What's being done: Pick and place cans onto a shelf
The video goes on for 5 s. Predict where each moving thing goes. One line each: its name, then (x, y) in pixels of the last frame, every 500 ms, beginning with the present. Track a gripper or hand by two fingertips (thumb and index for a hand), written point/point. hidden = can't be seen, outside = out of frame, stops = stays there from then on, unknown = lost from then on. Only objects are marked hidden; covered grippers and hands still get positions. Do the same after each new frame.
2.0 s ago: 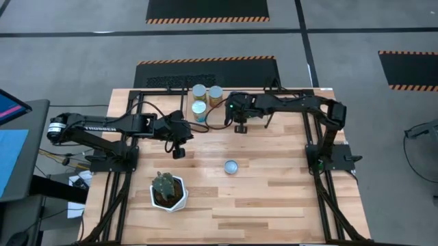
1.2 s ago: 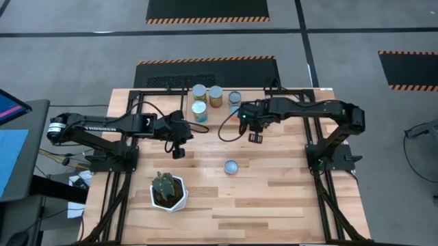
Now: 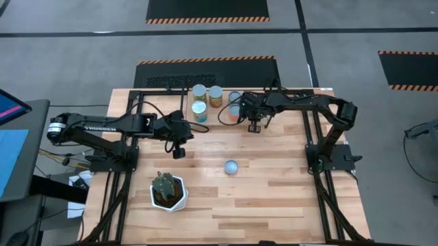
robot's right gripper: (249, 116)/(250, 115) (249, 108)/(249, 107) (247, 125)/(247, 124) (234, 163)/(234, 162) (230, 177)/(228, 171) (234, 178)/(232, 171) (243, 163)/(243, 163) (249, 125)/(249, 125) (251, 116)/(251, 116) stops

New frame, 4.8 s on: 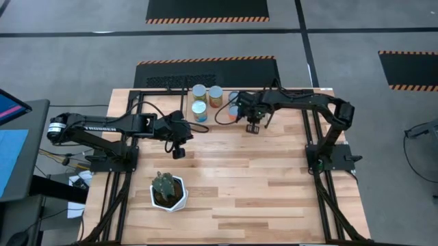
robot's left gripper: (193, 136)/(193, 137) (193, 136)/(193, 137) (193, 136)/(193, 137) (197, 134)/(197, 135) (199, 146)/(199, 147) (188, 138)/(188, 139) (161, 130)/(162, 130) (171, 147)/(171, 148) (172, 156)/(171, 156) (169, 157)/(168, 158) (168, 157)/(168, 158)
robot's right gripper: (250, 119)/(251, 116) (250, 116)/(250, 113) (261, 124)/(262, 121) (268, 141)/(268, 138) (272, 175)/(271, 172) (271, 177)/(270, 174) (268, 178)/(267, 175) (273, 177)/(272, 175) (274, 175)/(272, 173) (270, 167)/(269, 164) (265, 157)/(264, 154)

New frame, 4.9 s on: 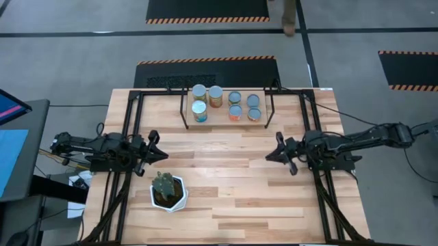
robot's right gripper: (266, 160)/(265, 158) (265, 157)/(264, 154) (268, 159)/(268, 157) (268, 159)/(268, 157) (269, 156)/(268, 153) (274, 150)/(273, 148) stops

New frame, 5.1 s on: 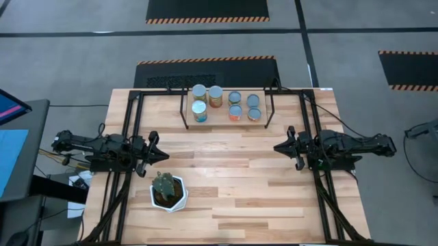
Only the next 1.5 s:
hand on the left: outside (4, 242)/(12, 243) (10, 241)/(19, 241) (11, 240)/(21, 240)

